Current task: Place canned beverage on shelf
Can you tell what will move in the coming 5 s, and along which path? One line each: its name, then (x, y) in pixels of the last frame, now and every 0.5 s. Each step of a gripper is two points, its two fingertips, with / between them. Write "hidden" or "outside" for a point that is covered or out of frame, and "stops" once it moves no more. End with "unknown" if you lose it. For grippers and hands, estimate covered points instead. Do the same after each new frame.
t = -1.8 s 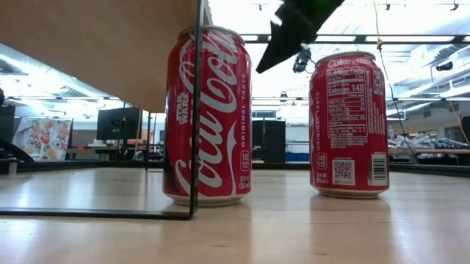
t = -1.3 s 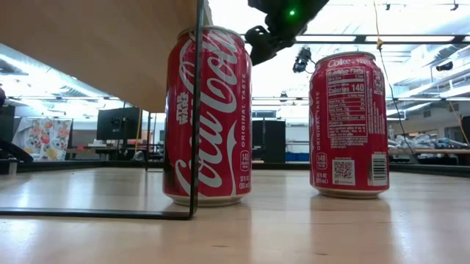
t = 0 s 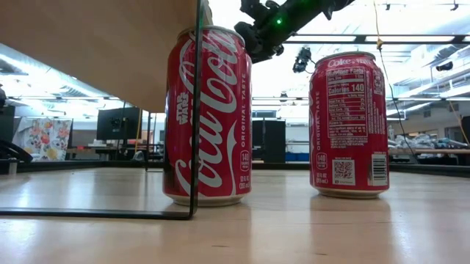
black robot gripper: (226, 66)/(218, 70) (225, 62)/(217, 67) (223, 59)/(216, 64) (222, 56)/(216, 61) (222, 54)/(216, 59) (222, 55)/(216, 60) (223, 46)/(218, 54) (226, 21)/(225, 36) (235, 2)/(236, 24) (264, 9)/(269, 37) (293, 17)/(301, 49)

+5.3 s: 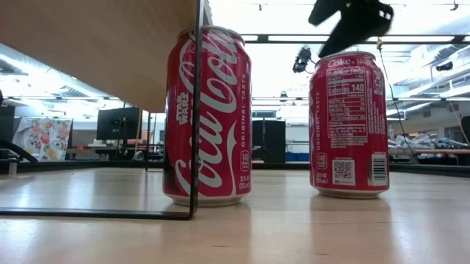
red Coca-Cola can: (349, 125) (349, 125) (355, 125) (333, 100) (319, 44) (316, 59) (319, 96) (320, 117) (318, 130) (314, 132) (309, 134)
black robot gripper: (311, 22)/(320, 56) (306, 72)/(323, 88) (317, 86)/(327, 92) (314, 62)/(292, 73) (307, 18)/(287, 21) (307, 25)/(286, 38) (310, 48)/(285, 68) (311, 60)/(283, 76) (316, 73)/(289, 83) (324, 86)/(307, 85) (332, 99)/(326, 88)

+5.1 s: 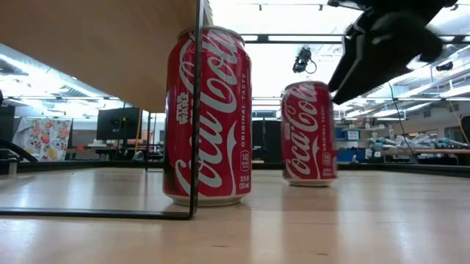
red Coca-Cola can: (308, 134) (305, 135) (303, 135) (300, 136) (296, 126) (279, 71) (254, 0) (230, 0) (206, 0) (197, 0) (197, 0)
black robot gripper: (334, 102)/(330, 89) (325, 111)/(324, 103) (317, 121)/(318, 118) (308, 130)/(312, 132) (287, 120)/(296, 128) (274, 79)/(283, 92) outside outside outside outside outside

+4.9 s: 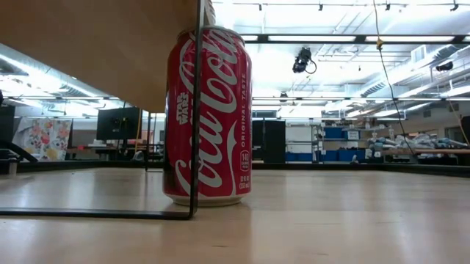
black robot gripper: outside outside outside outside outside outside outside (246, 0)/(243, 14) (287, 65)/(296, 43) (283, 85)/(296, 87) (238, 56)/(252, 93)

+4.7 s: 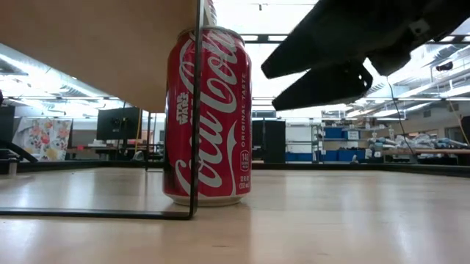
red Coca-Cola can: (208, 117) (206, 118) (201, 122) (199, 122) (201, 122) (283, 114) (270, 0) (206, 0) (195, 0) stops
black robot gripper: (263, 70)/(273, 104) (222, 47)/(238, 85) (219, 63)/(241, 93) (183, 69)/(203, 101) (183, 94)/(202, 115) (271, 103)/(275, 112) outside outside outside outside outside

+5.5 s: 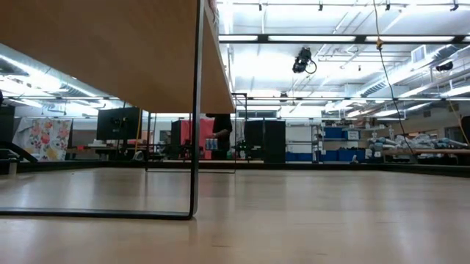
black robot gripper: outside outside outside (319, 0)/(309, 13) (337, 2)/(325, 24) (358, 7)/(344, 35) (369, 19)/(356, 45) (367, 31)/(361, 54) (365, 31)/(362, 52) (365, 37)/(361, 55) (364, 44)/(361, 59)

